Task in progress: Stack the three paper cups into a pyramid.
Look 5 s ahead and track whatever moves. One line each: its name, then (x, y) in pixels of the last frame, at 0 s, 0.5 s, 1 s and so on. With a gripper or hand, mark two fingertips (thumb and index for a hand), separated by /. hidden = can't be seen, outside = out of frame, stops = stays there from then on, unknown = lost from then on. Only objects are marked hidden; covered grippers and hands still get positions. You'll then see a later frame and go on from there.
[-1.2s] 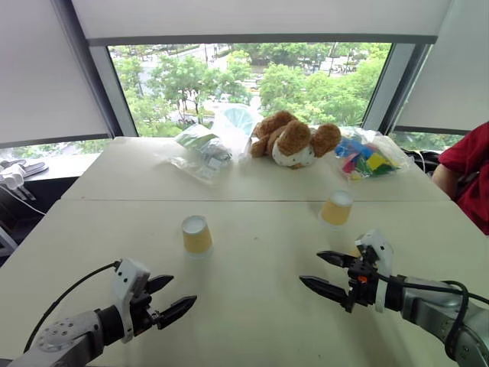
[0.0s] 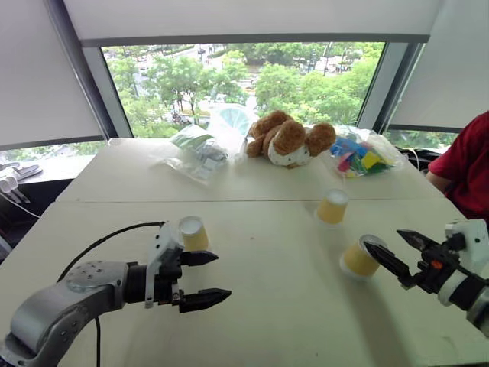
yellow and white paper cup: (362, 257) (362, 256) (347, 254) (286, 249) (275, 256) stops
yellow and white paper cup: (331, 208) (331, 208) (331, 208) (331, 208) (331, 208) (331, 208) (331, 208) (328, 212) (322, 232) (317, 244) (312, 255)
left gripper: (232, 292)/(219, 258) (234, 294)/(219, 260) (232, 293)/(216, 261) (222, 293)/(206, 262) (222, 298)/(205, 266) (225, 294)/(208, 262) (229, 289)/(212, 257) (228, 290)/(211, 258) (225, 291)/(209, 258) (222, 291)/(206, 258) (219, 290)/(203, 258)
right gripper: (363, 242)/(397, 231) (354, 243)/(382, 235) (337, 243)/(360, 234) (277, 245)/(293, 225) (264, 254)/(279, 229) (287, 226)/(307, 208) (310, 198)/(335, 188) (313, 200)/(334, 188) (307, 226)/(319, 206) (299, 241)/(310, 217) (290, 256)/(301, 227)

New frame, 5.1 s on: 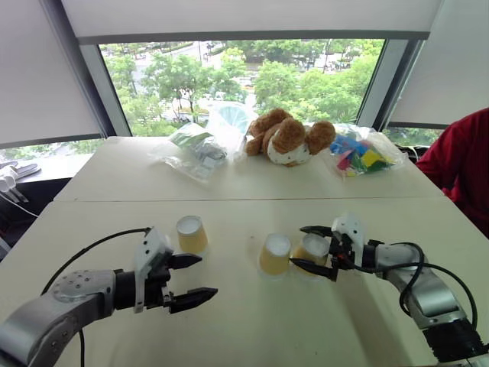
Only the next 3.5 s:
yellow and white paper cup: (193, 236) (193, 236) (195, 235) (200, 232) (242, 172) (298, 207) (306, 229) (306, 230)
left gripper: (219, 290)/(202, 258) (187, 255)/(168, 230) (192, 236)/(172, 215) (209, 227)/(191, 211) (254, 166)/(237, 144) (309, 202)/(301, 178) (319, 227)/(313, 200) (317, 239)/(318, 205)
right gripper: (289, 259)/(300, 229) (296, 237)/(306, 205) (291, 244)/(301, 210) (289, 255)/(300, 221) (309, 253)/(323, 222) (319, 259)/(336, 230) (325, 267)/(345, 240) (325, 263)/(345, 236)
human hand: outside outside (469, 193)/(460, 200) (458, 189)/(448, 190) (452, 184)/(442, 185) (451, 183)/(440, 183) (423, 150)/(414, 144) (417, 155)/(408, 149)

